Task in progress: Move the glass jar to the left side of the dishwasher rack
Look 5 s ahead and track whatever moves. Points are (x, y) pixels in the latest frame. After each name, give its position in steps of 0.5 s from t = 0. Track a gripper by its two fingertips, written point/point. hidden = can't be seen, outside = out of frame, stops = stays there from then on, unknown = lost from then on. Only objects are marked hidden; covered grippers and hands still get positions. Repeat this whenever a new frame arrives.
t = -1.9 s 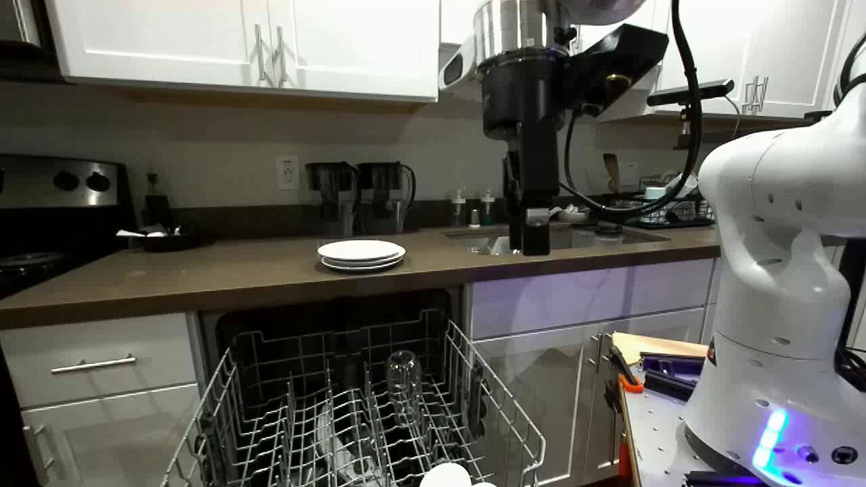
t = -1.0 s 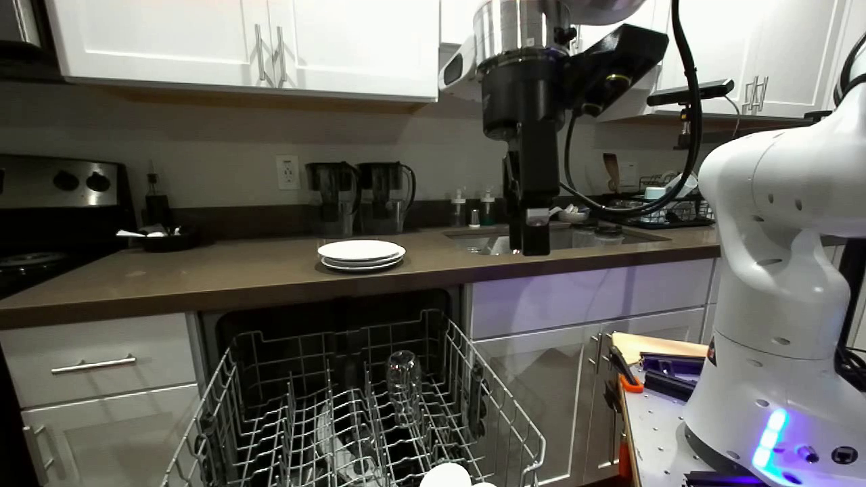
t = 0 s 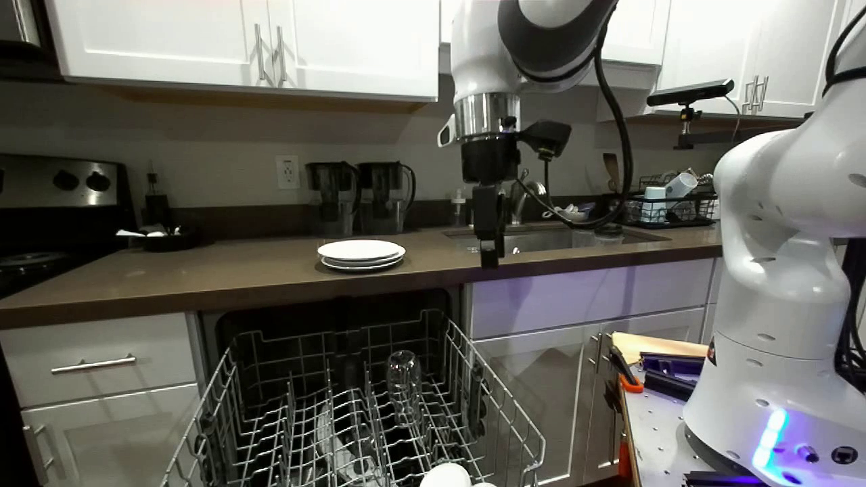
gripper: (499, 258)/(491, 268) (471, 285)/(457, 301) (442, 289)/(426, 307) (425, 293)/(406, 310) (426, 313)/(405, 331) (414, 347)/(391, 368) (420, 344)/(400, 367) (415, 342)/(392, 362) (413, 351)/(389, 370) (413, 363)/(388, 382) (414, 367)/(390, 387)

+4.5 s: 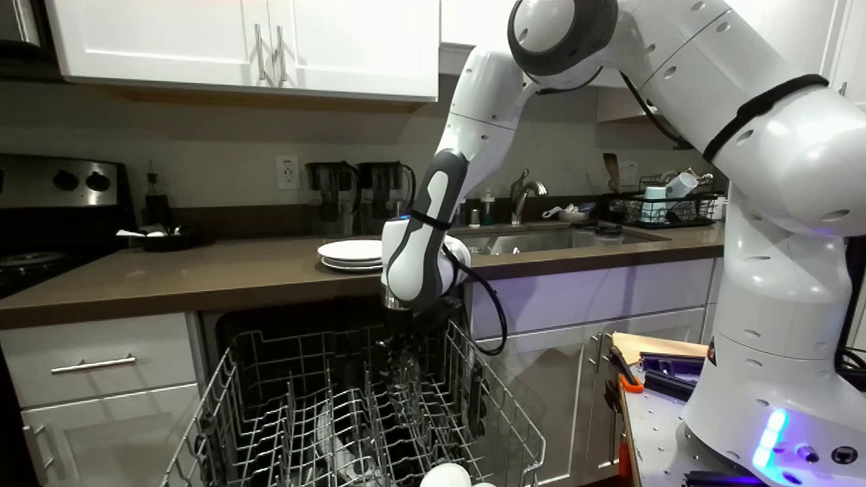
clear glass jar: (405, 387) (406, 387) (406, 387) (408, 385) (410, 365) (411, 345) (394, 326) (360, 329) (332, 352) (327, 384) (330, 418)
gripper: (413, 364)/(389, 383) (414, 368)/(390, 387) (414, 370)/(392, 387) (415, 365)/(395, 384) (419, 346)/(400, 365) (420, 329)/(400, 347) (406, 308)/(385, 325) (375, 306)/(352, 323) (342, 328)/(316, 350) (340, 357)/(311, 384) (345, 385)/(312, 418)

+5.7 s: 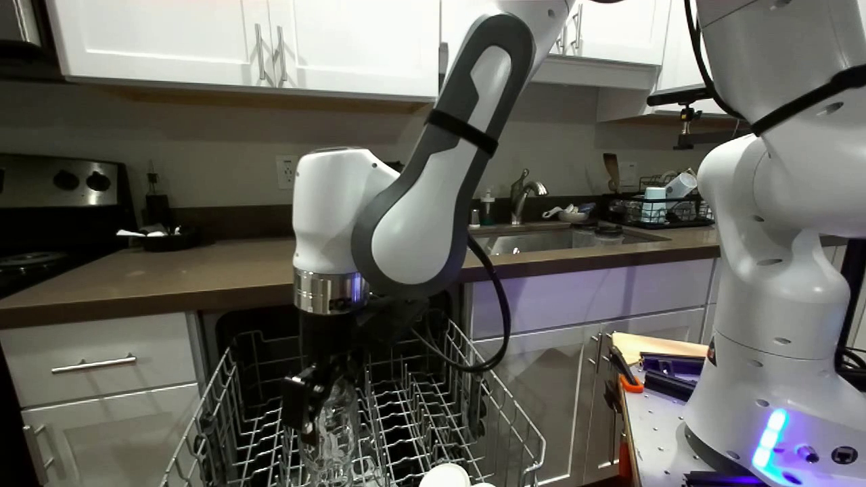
clear glass jar: (333, 437) (337, 442) (341, 448) (343, 451) (338, 444) (334, 438) (335, 439) (339, 442) (344, 450) (339, 461) (330, 471)
gripper: (346, 404)/(311, 442) (352, 423)/(316, 462) (351, 427)/(315, 466) (351, 425)/(315, 463) (351, 424)/(315, 463) (348, 411)/(313, 448) (348, 404)/(313, 440) (352, 409)/(318, 446) (354, 417)/(321, 454) (354, 428)/(321, 466) (341, 446)/(306, 486)

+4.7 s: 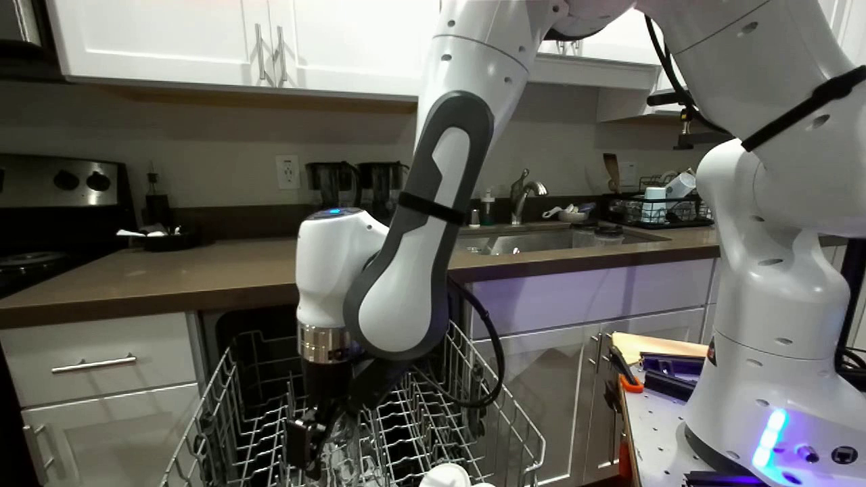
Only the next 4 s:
clear glass jar: (337, 465) (323, 477) (318, 482) (318, 482) (309, 479) (298, 478) stops
gripper: (349, 437)/(315, 476) (336, 453)/outside (334, 466)/outside (334, 466)/outside (339, 459)/outside (341, 453)/outside (341, 442)/outside (347, 420)/(309, 465) (357, 399)/(321, 441)

